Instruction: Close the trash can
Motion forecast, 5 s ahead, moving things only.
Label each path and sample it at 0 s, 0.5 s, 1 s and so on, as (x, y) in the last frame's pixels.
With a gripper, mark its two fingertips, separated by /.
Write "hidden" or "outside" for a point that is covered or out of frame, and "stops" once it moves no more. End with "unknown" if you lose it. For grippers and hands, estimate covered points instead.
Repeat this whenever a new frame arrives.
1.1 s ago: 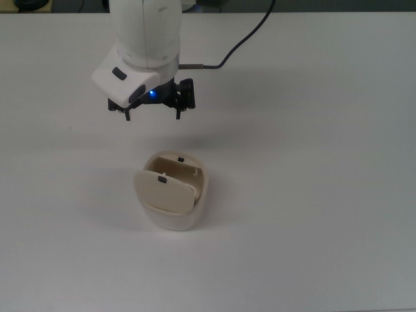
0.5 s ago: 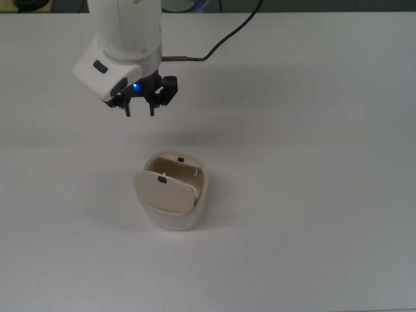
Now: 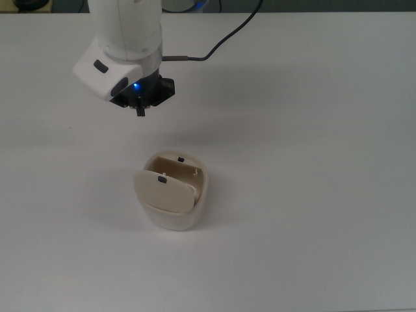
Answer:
cream trash can lid: (164, 191) (164, 191) (164, 191) (166, 189) (169, 183) (172, 182) stops
gripper: (142, 113)/(142, 113) (148, 128)/(149, 128) (163, 173)/(163, 173) (164, 199)/(164, 198) (170, 179)/(170, 179) (171, 171)/(172, 171) (171, 171)/(172, 171) (149, 161)/(171, 158) (123, 133)/(170, 130) stops

